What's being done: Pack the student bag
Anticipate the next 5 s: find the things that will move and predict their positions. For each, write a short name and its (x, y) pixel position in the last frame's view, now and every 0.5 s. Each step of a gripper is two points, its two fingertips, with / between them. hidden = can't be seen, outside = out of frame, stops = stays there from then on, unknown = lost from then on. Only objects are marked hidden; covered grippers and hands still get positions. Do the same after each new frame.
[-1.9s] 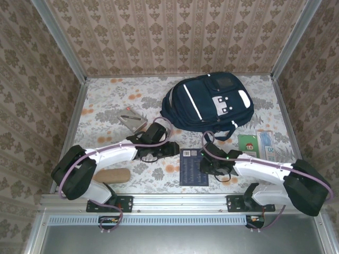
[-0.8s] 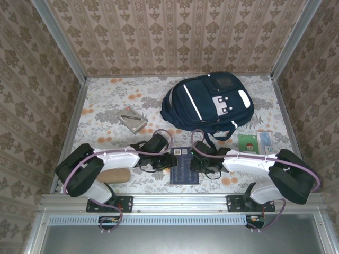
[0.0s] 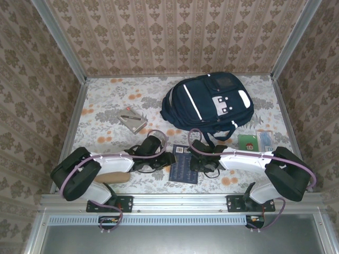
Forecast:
dark blue book: (185, 164) (188, 163) (181, 157) (174, 150) (168, 144) (163, 138) (160, 134) hidden hidden hidden hidden
robot's left gripper: (171, 164)/(176, 161) (174, 161)/(177, 159) (179, 158)/(181, 156) (174, 156)/(175, 156) (160, 143)/(161, 143) (154, 141)/(155, 141) (152, 132)/(153, 131) (158, 111)/(159, 111) (186, 102)/(186, 101) (199, 101)/(199, 100) (204, 104)/(209, 101)
robot's right gripper: (193, 167)/(198, 167) (195, 167)/(200, 167) (190, 165)/(195, 166) (190, 153)/(197, 153) (186, 112)/(193, 111) (181, 108)/(188, 106) (187, 104)/(187, 104) (195, 87)/(196, 87) (197, 85)/(197, 85) (197, 83)/(198, 83) (200, 82)/(201, 82)

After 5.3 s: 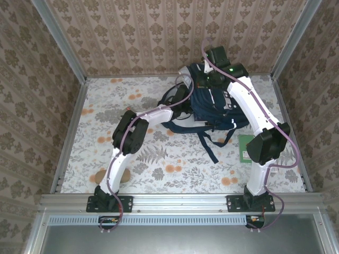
navy backpack: (205, 102) (204, 102) (205, 103) (207, 103) (209, 103) (211, 103) (212, 102) (212, 102) (212, 103) (211, 105) (209, 107)
robot's left gripper: (200, 107)/(205, 104) (188, 107)/(191, 105) (187, 106)/(187, 105) (199, 99)/(199, 99) (196, 105)/(196, 105) (192, 101)/(192, 101) (201, 87)/(201, 87) (208, 105)/(209, 104) (199, 107)/(206, 102) (175, 108)/(184, 103) (162, 107)/(174, 103)
robot's right gripper: (199, 82)/(199, 82) (197, 83)/(197, 83) (196, 84)/(197, 84) (197, 84)/(197, 84) (201, 83)/(202, 83) (210, 79)/(210, 79) (209, 81)/(209, 81) (208, 81)/(209, 81) (208, 81)/(208, 81) (207, 84)/(214, 85) (230, 123)/(241, 127)

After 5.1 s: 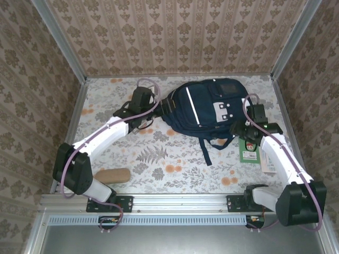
green book: (249, 149) (249, 149) (225, 151) (218, 155) (210, 158) (209, 158) (207, 158) (205, 158) (202, 157) (199, 152) (199, 152)
robot's left gripper: (161, 109)/(172, 105) (154, 115)/(166, 112) (154, 121)/(166, 118) (169, 136)/(181, 133) (173, 145)/(184, 142) (181, 157)/(187, 156) (190, 159)/(193, 158) (189, 159)/(191, 159) (186, 158)/(188, 158) stops
robot's right gripper: (234, 130)/(245, 135) (239, 141)/(248, 147) (216, 144)/(225, 150) (228, 139)/(238, 145) (217, 151)/(227, 157) (213, 151)/(223, 157) (212, 151)/(222, 156) (211, 152)/(218, 156) (210, 149)/(215, 152) (207, 145)/(211, 147) (200, 145)/(202, 147)

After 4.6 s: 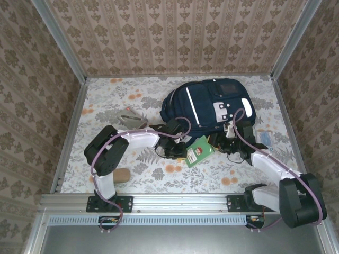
green book: (199, 151) (199, 152) (201, 150) (198, 129) (195, 109) (193, 97) (192, 97) (181, 98) (152, 100) (146, 106) (146, 108)
robot's left gripper: (184, 159)/(185, 158) (186, 159)/(188, 159) (180, 148)/(189, 146) (182, 125)/(190, 118) (184, 112)/(188, 102) (187, 105)/(187, 95) (183, 100)/(182, 96) (173, 100)/(173, 99) (142, 102)/(142, 101) (137, 107)/(138, 106) (137, 110)/(138, 108)
robot's right gripper: (206, 141)/(209, 144) (201, 146)/(203, 147) (209, 144)/(210, 145) (207, 112)/(208, 114) (205, 97)/(206, 99) (204, 92)/(204, 94) (203, 93)/(203, 95) (203, 95)/(206, 101) (190, 108)/(195, 109) (180, 113)/(187, 111) (185, 112)/(186, 111)

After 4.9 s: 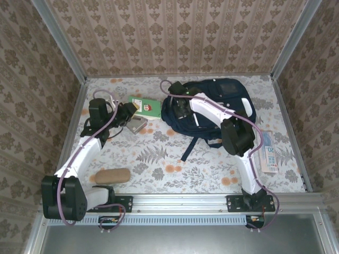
green book: (145, 107) (152, 110) (183, 101) hidden hidden hidden hidden hidden hidden hidden hidden
robot's left gripper: (137, 109)/(138, 107) (145, 111)/(146, 109) (176, 102)/(177, 101) (202, 105)/(203, 104) (203, 117)/(211, 111) (177, 108)/(189, 101) (137, 125)/(152, 115) (125, 128)/(141, 119) (125, 127)/(141, 118) (128, 127)/(143, 118) (130, 125)/(145, 116)
robot's right gripper: (185, 113)/(185, 113) (197, 92)/(198, 92) (207, 85)/(207, 85) (204, 86)/(205, 86) (206, 87)/(206, 88) (205, 91)/(205, 91) (198, 97)/(198, 97) (195, 101)/(195, 101) stops

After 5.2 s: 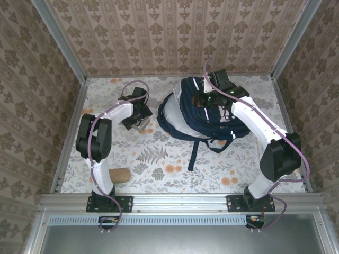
grey notebook with pen: (136, 119) (136, 119) (136, 117) (136, 116) (132, 119) (129, 121) (138, 120) (173, 107) hidden (189, 121) (188, 124)
robot's left gripper: (131, 125)/(146, 116) (132, 123)/(146, 112) (132, 123)/(146, 112) (133, 122)/(146, 110) (125, 134)/(138, 123) (124, 134)/(137, 126) (134, 130)/(148, 123) (167, 115)/(182, 110) (181, 115)/(195, 110) (185, 127)/(199, 123) (180, 129)/(197, 124)
robot's right gripper: (194, 101)/(194, 101) (193, 102)/(194, 102) (193, 102)/(194, 102) (193, 102)/(194, 102) (193, 102)/(194, 102) (193, 103)/(193, 103) (196, 100)/(196, 100) (201, 95)/(202, 95) stops

